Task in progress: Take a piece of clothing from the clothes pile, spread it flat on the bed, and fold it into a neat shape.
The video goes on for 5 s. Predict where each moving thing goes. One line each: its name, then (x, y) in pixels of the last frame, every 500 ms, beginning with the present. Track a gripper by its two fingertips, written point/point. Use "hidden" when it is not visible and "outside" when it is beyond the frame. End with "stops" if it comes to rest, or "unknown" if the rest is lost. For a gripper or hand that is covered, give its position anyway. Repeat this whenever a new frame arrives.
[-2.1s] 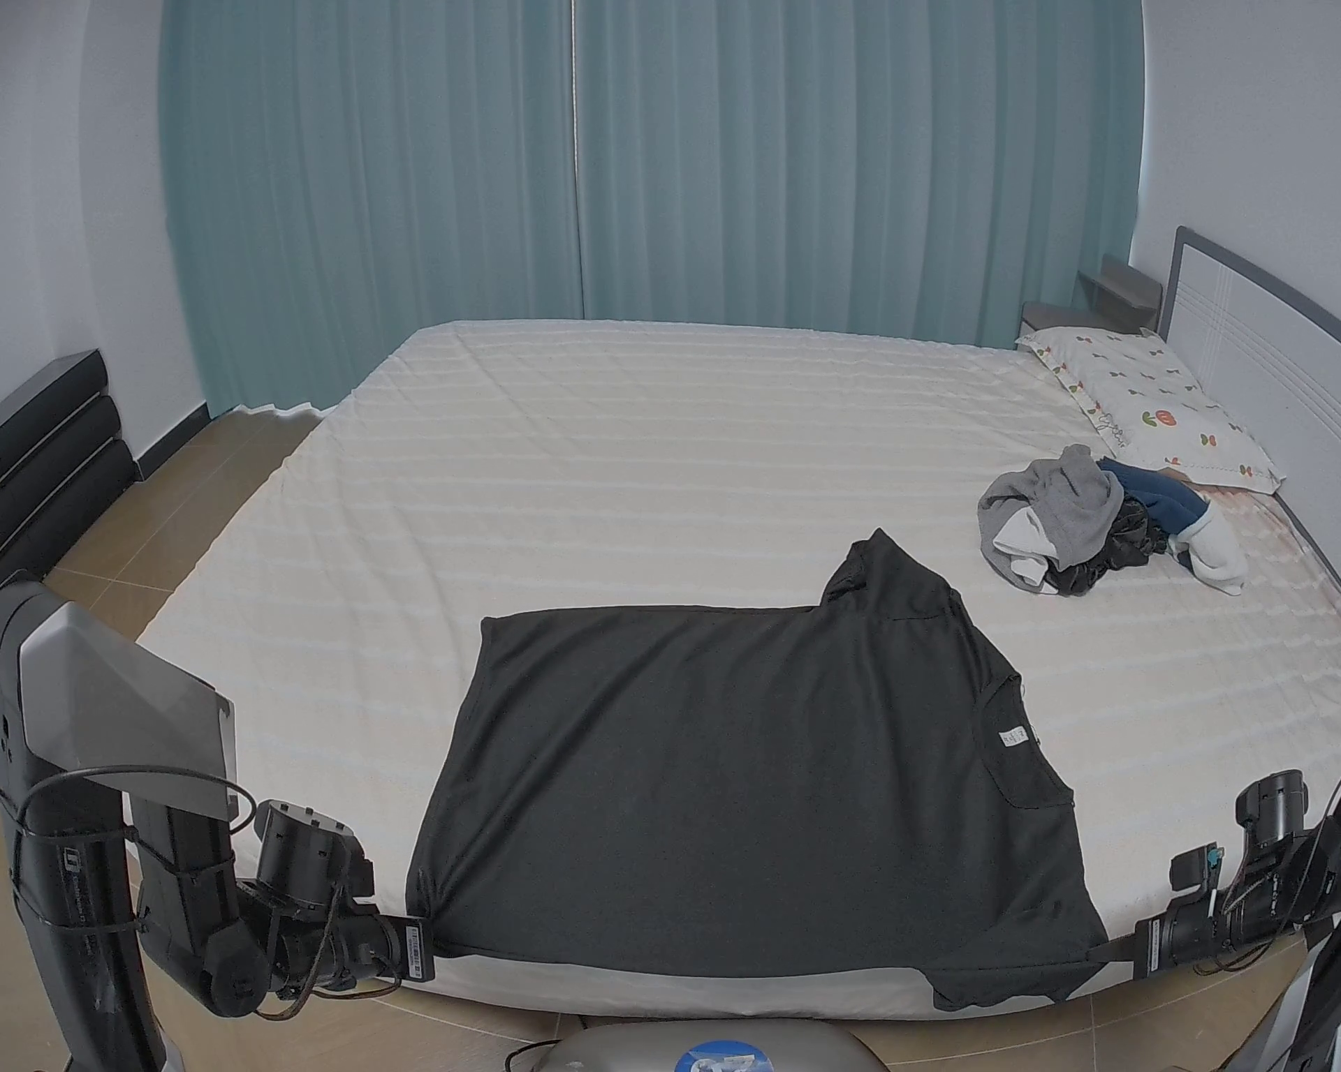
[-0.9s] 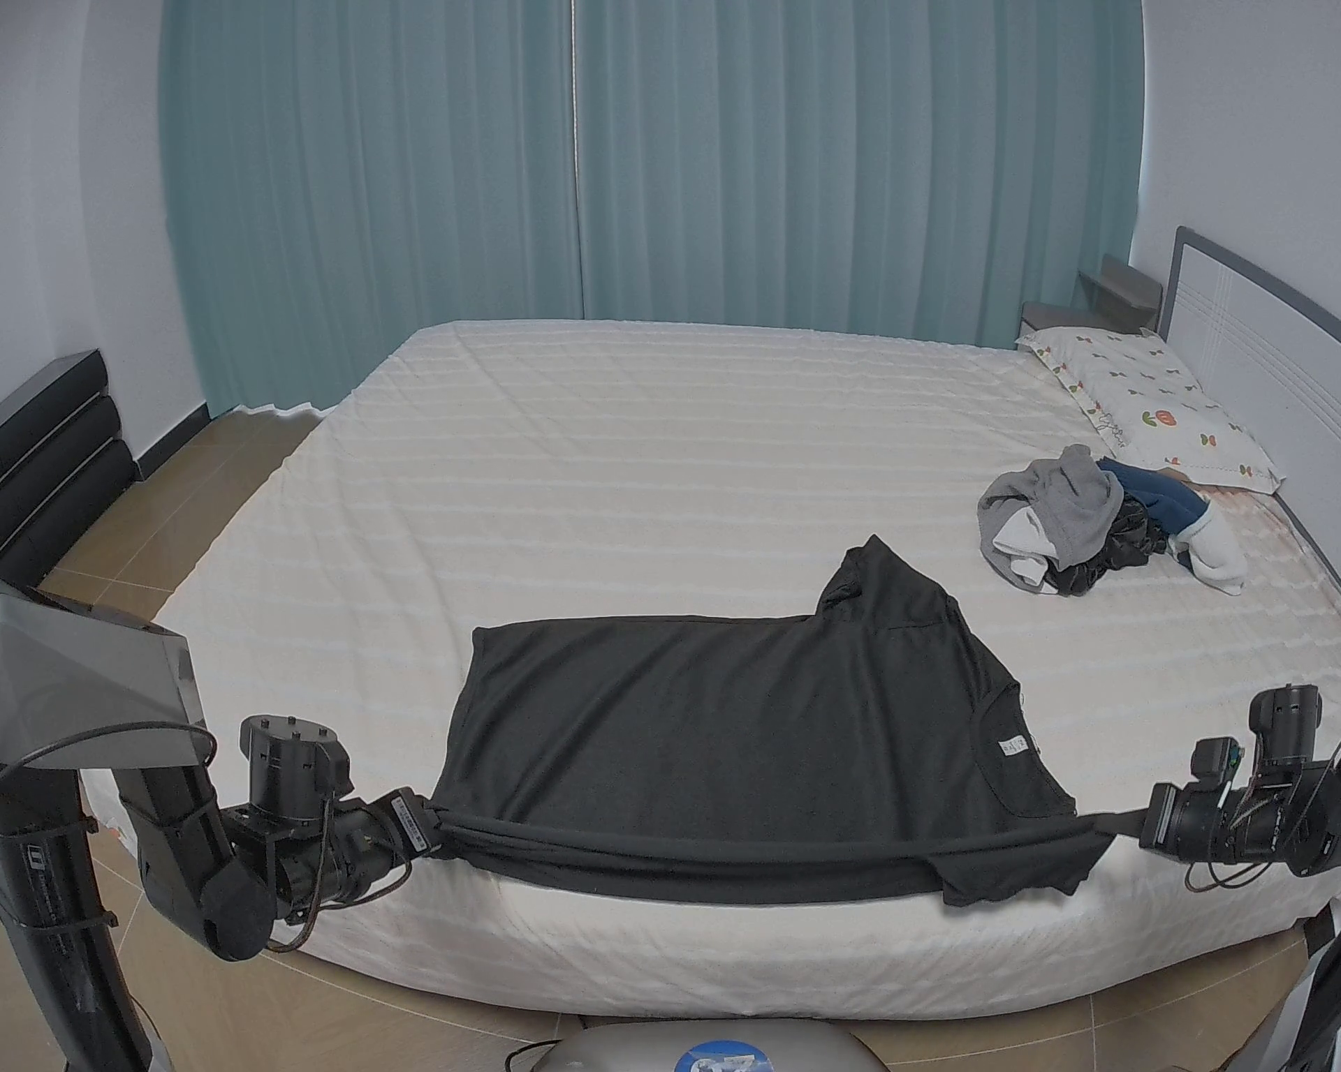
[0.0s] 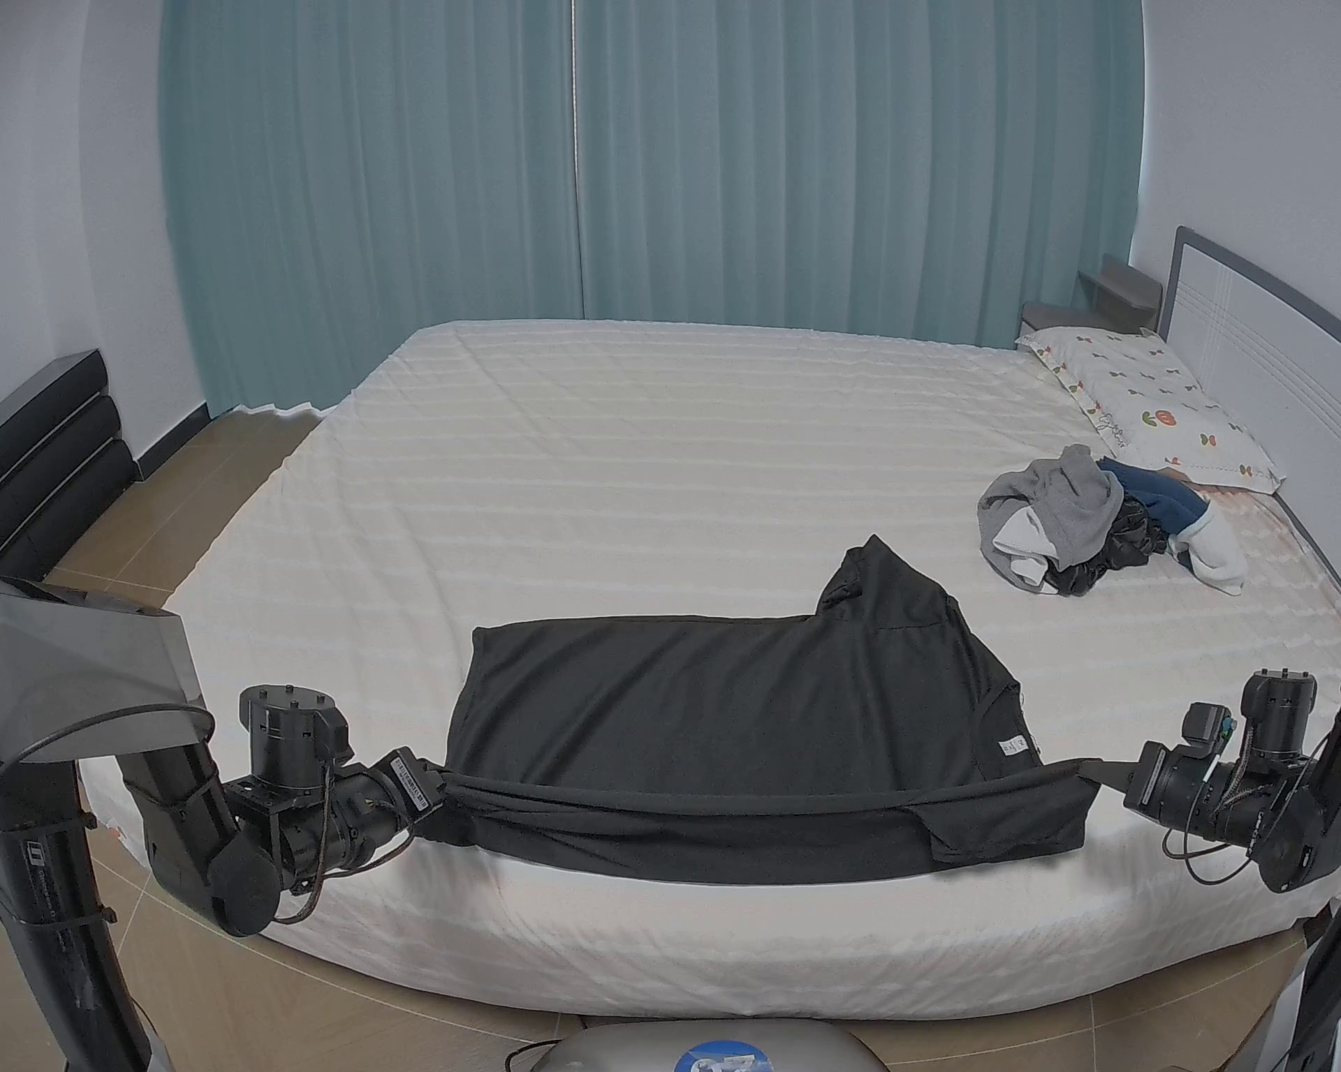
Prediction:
robot's left gripper: (431, 779)/(435, 776) (449, 761)/(453, 757) (464, 750)/(468, 746) (466, 749)/(470, 745) (447, 765)/(489, 719) (430, 756)/(472, 684) (427, 761)/(466, 679) (459, 786)/(507, 704) (466, 787)/(519, 711) (453, 765)/(506, 691) (430, 717)/(463, 634)
robot's right gripper: (1088, 759)/(1090, 760) (1065, 738)/(1067, 739) (1030, 742)/(1032, 744) (1033, 724)/(1035, 726) (1017, 715)/(1043, 740) (1032, 676)/(1053, 742) (1034, 694)/(1053, 763) (1029, 702)/(1049, 770) stops

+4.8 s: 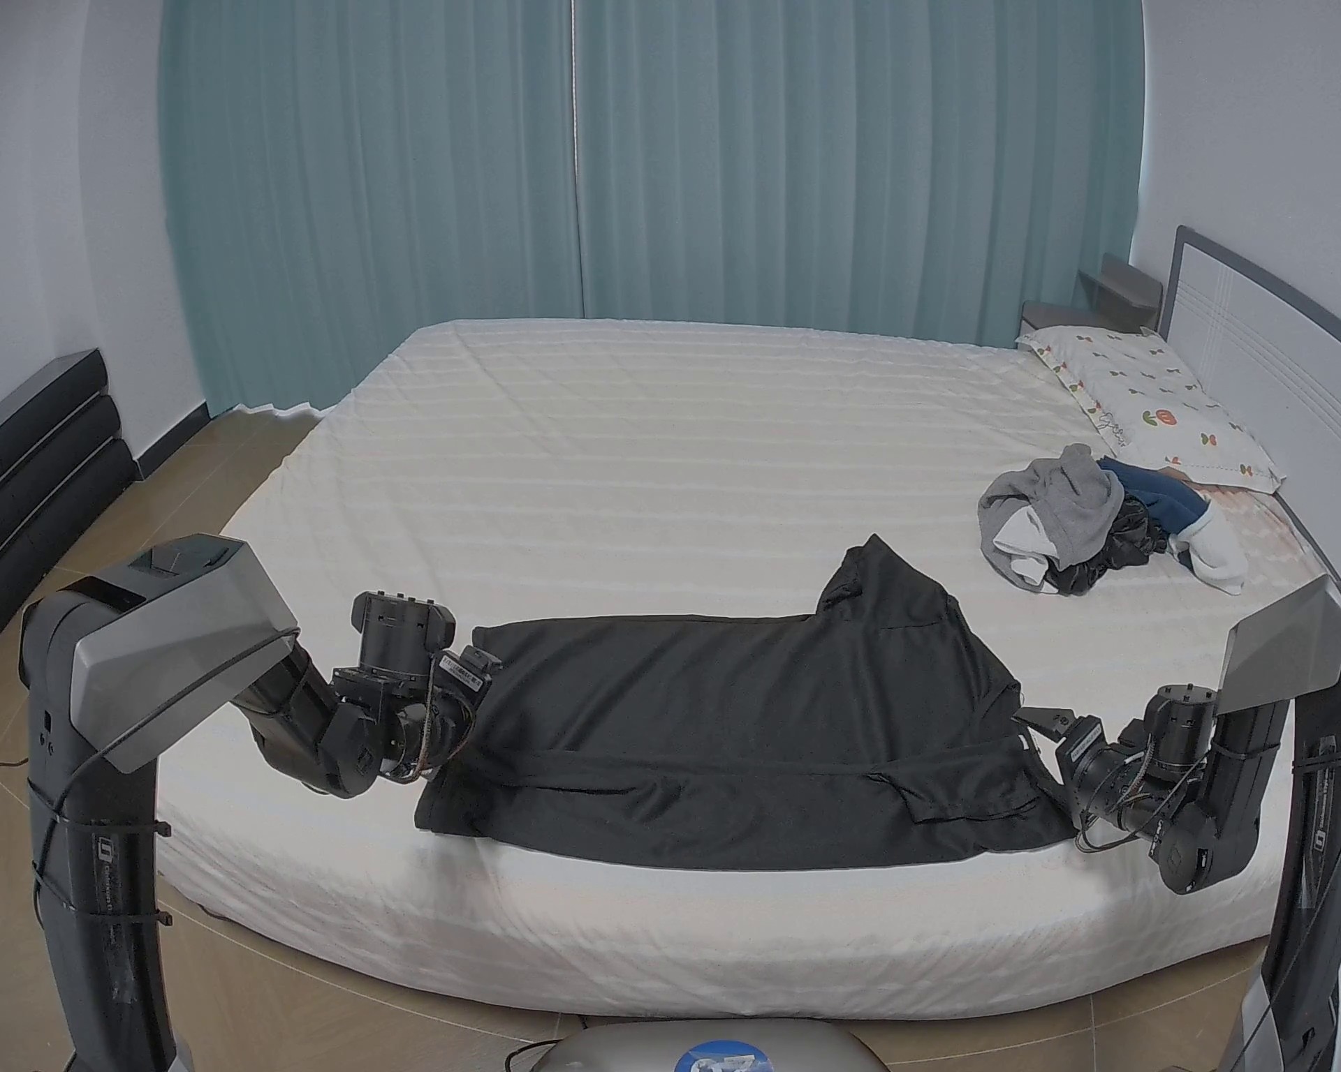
robot's left gripper: (450, 742)/(494, 665) (419, 715)/(447, 632) (419, 755)/(464, 678) (442, 757)/(489, 687) (467, 726)/(470, 722) (456, 700)/(458, 696) (429, 747)/(469, 674) (449, 758)/(501, 686) (462, 718)/(464, 713) (455, 704)/(457, 699) (454, 705)/(456, 700)
robot's right gripper: (1024, 707)/(1045, 773) (1023, 708)/(1044, 775) (1020, 713)/(1043, 778) (1017, 716)/(1041, 780) (1018, 715)/(1041, 779) (1018, 715)/(1041, 779) (1018, 716)/(1042, 780) (1016, 715)/(1040, 779) (1017, 716)/(1041, 780) (1019, 708)/(1045, 770) (1002, 703)/(1042, 746)

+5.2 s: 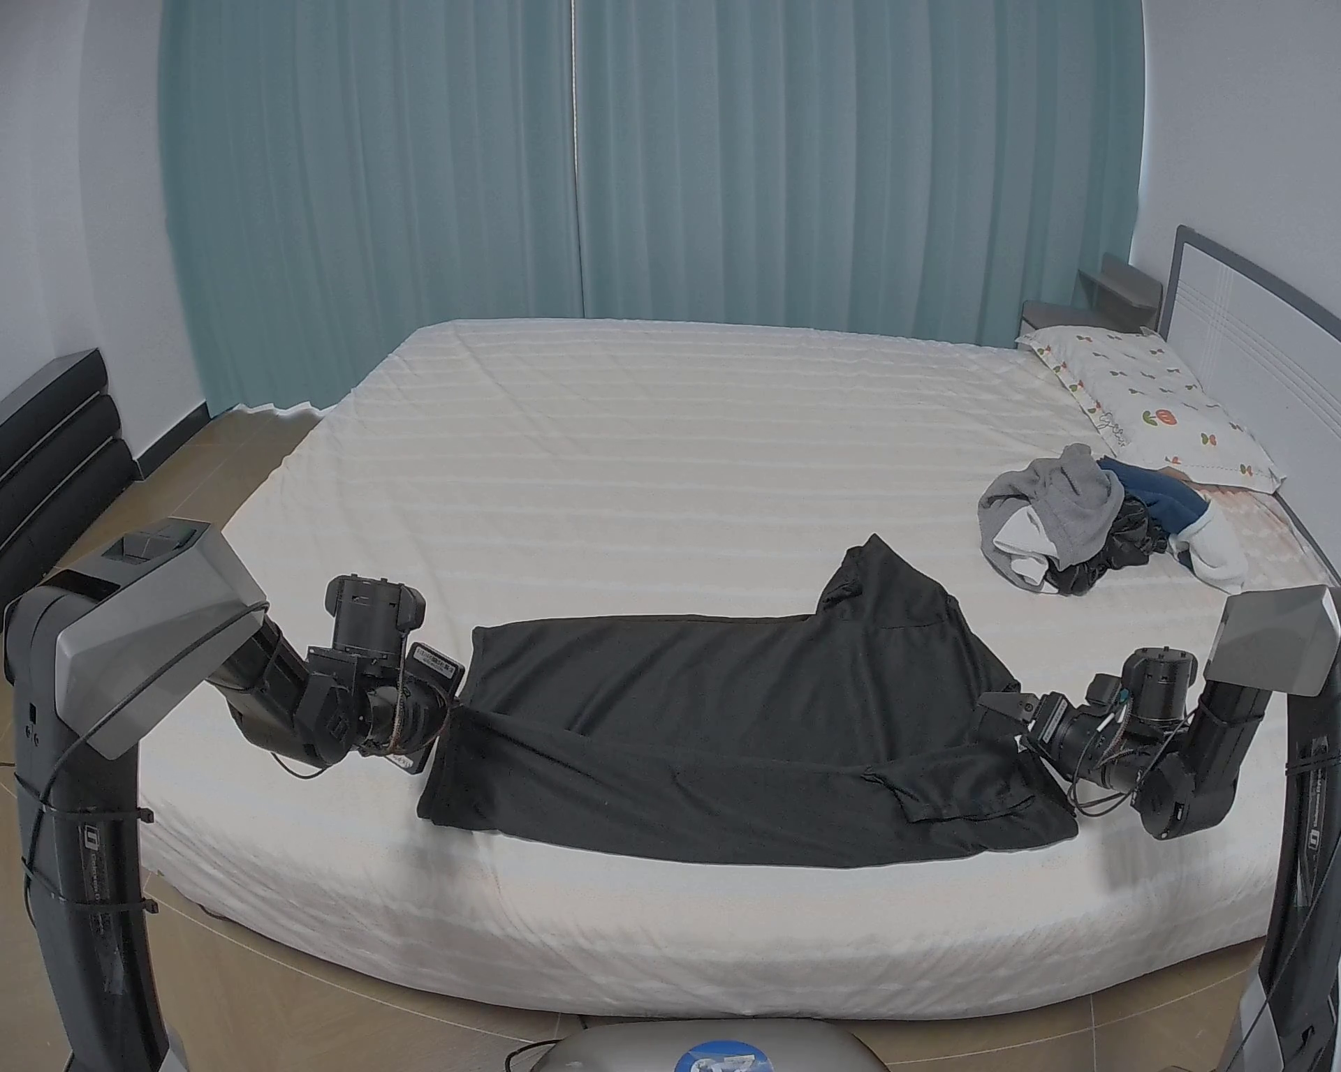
robot's left gripper: (454, 706)/(456, 701) (454, 708)/(456, 703) (454, 708)/(456, 703) (445, 710)/(447, 704) (420, 740)/(424, 735) (411, 754)/(415, 750) (389, 796)/(393, 792) (382, 828)/(386, 824) (383, 865)/(388, 861) (404, 796)/(409, 792) (424, 758)/(428, 753)
robot's right gripper: (988, 691)/(1027, 731) (976, 710)/(1017, 738) (1001, 725)/(1003, 727) (1031, 714)/(1033, 715) (1085, 700)/(1086, 702) (1115, 725)/(1117, 727) (1122, 759)/(1123, 760) (1120, 792)/(1121, 793) (1116, 827)/(1118, 828) (1105, 788)/(1107, 789) (1067, 726)/(1069, 727)

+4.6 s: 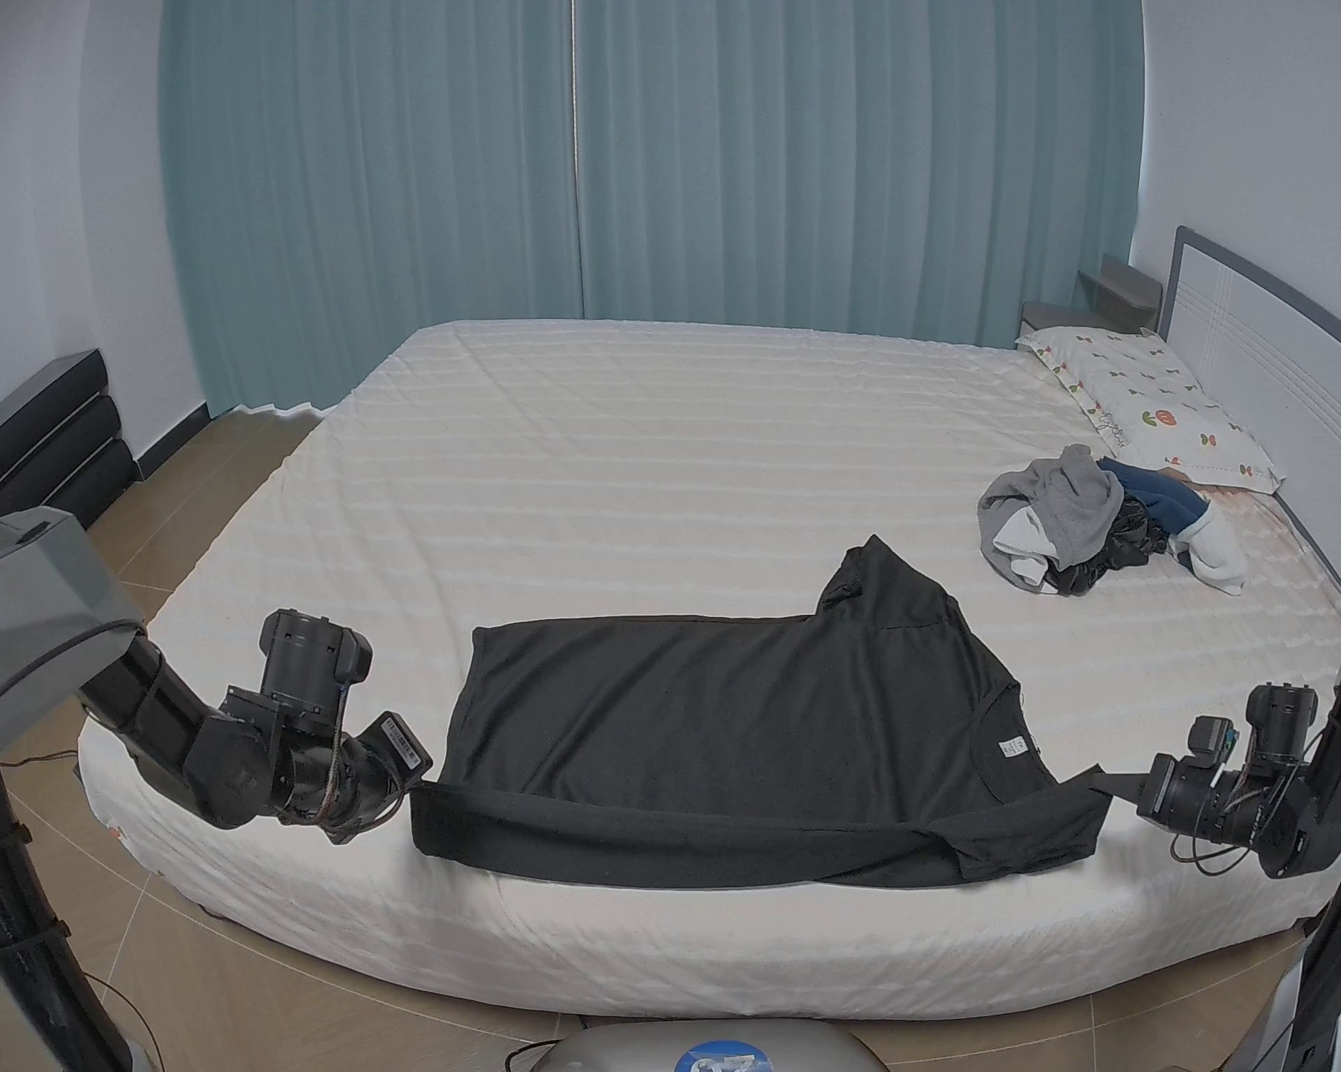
robot's left gripper: (410, 783)/(415, 778) (427, 755)/(431, 751) (442, 736)/(446, 731) (447, 722)/(451, 717) (443, 712)/(447, 708) (447, 722)/(450, 717) (425, 756)/(474, 683) (425, 751)/(462, 667) stops
robot's right gripper: (1098, 774)/(1100, 775) (1061, 719)/(1064, 720) (1040, 698)/(1042, 700) (1029, 688)/(1031, 691) (1029, 684)/(1030, 686) (1022, 690)/(1024, 692) (1014, 665)/(1045, 707) (978, 668)/(1014, 735) (953, 729)/(992, 797) (947, 721)/(986, 787) (938, 720)/(980, 784)

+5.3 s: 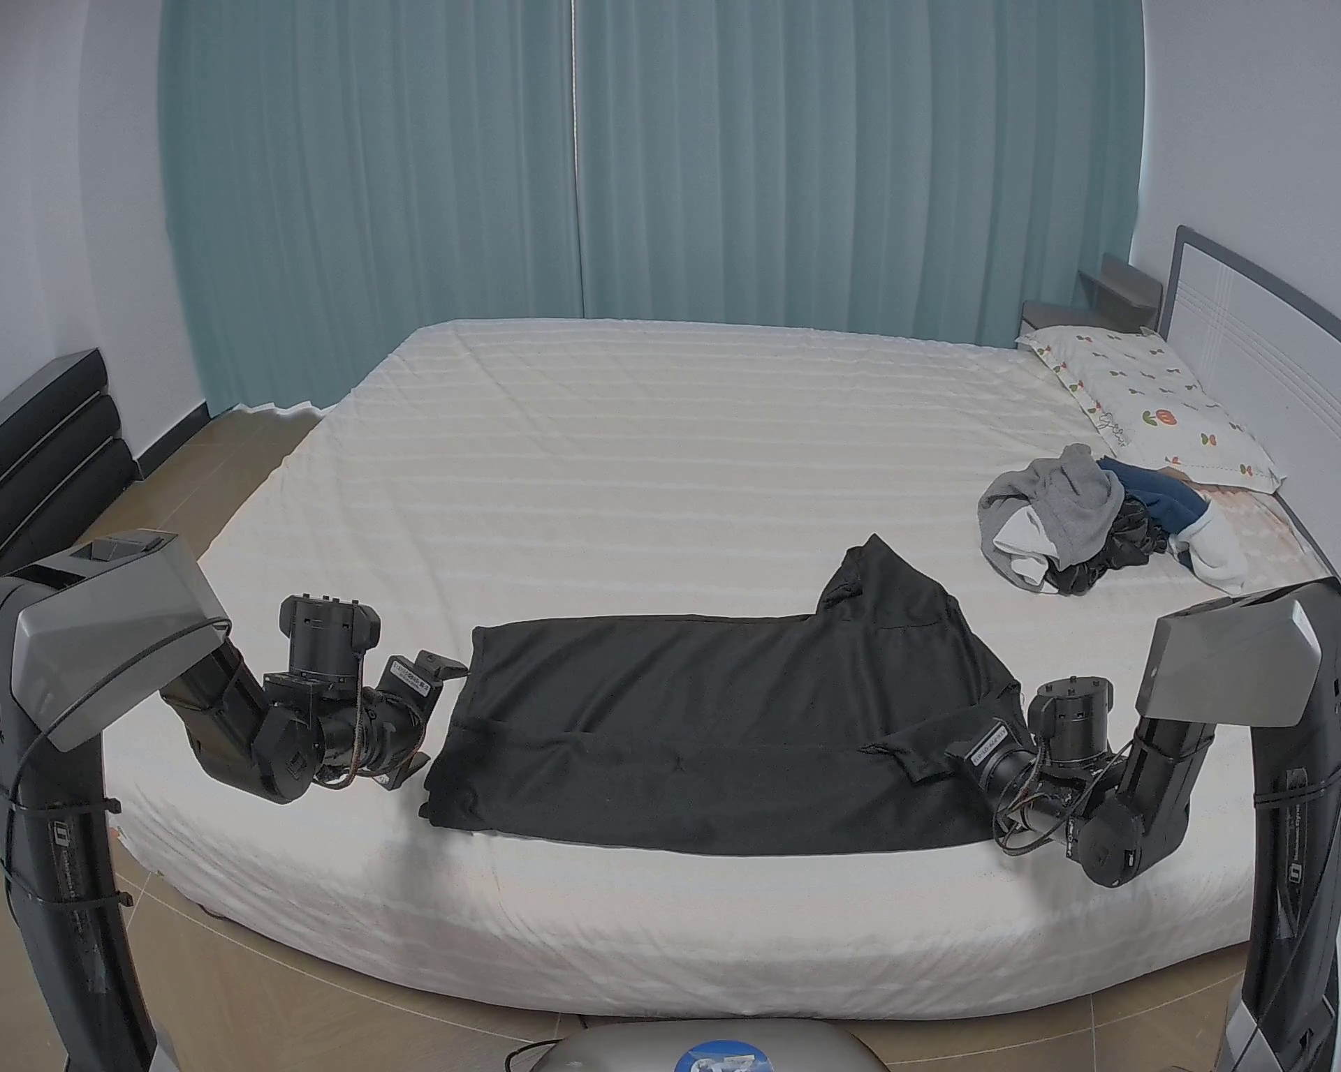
robot's left gripper: (427, 753)/(464, 671) (427, 754)/(464, 672) (427, 754)/(464, 672) (427, 754)/(464, 672) (428, 753)/(465, 672) (427, 754)/(465, 672) (428, 753)/(465, 672) (427, 750)/(464, 668) (419, 789)/(472, 718) (419, 811)/(486, 760) (420, 801)/(488, 760)
robot's right gripper: (955, 739)/(967, 759) (968, 748)/(970, 752) (980, 770)/(982, 773) (954, 767)/(1008, 815) (1000, 713)/(1045, 770) (994, 751)/(1025, 788) (1022, 775)/(1025, 778) (1020, 721)/(1058, 777) (1055, 680)/(1079, 743) (1050, 696)/(1074, 759) (1045, 701)/(1069, 764)

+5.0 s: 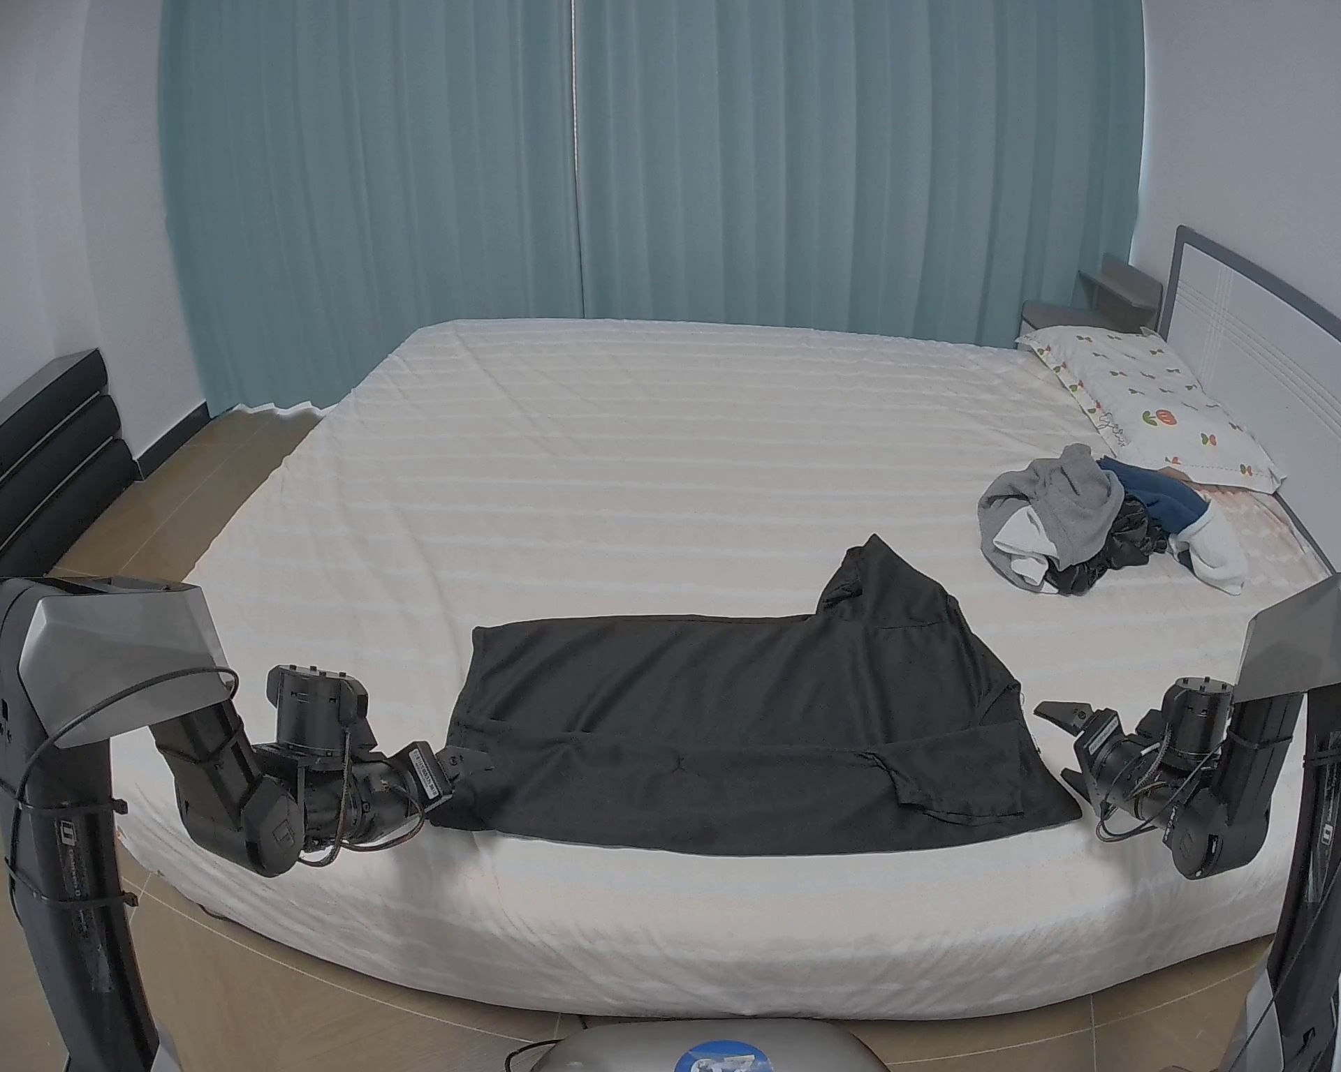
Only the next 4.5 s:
black T-shirt: (761, 722) (761, 722) (760, 723) (758, 724) (758, 724) (763, 775) (765, 789) stops
robot's left gripper: (420, 801)/(488, 760) (432, 801)/(435, 799) (416, 820)/(420, 819) (400, 828)/(436, 809) (386, 801)/(447, 751) (389, 787)/(447, 733) (395, 775)/(450, 717) (409, 734)/(466, 674) (449, 685)/(506, 632) (455, 711)/(507, 666)

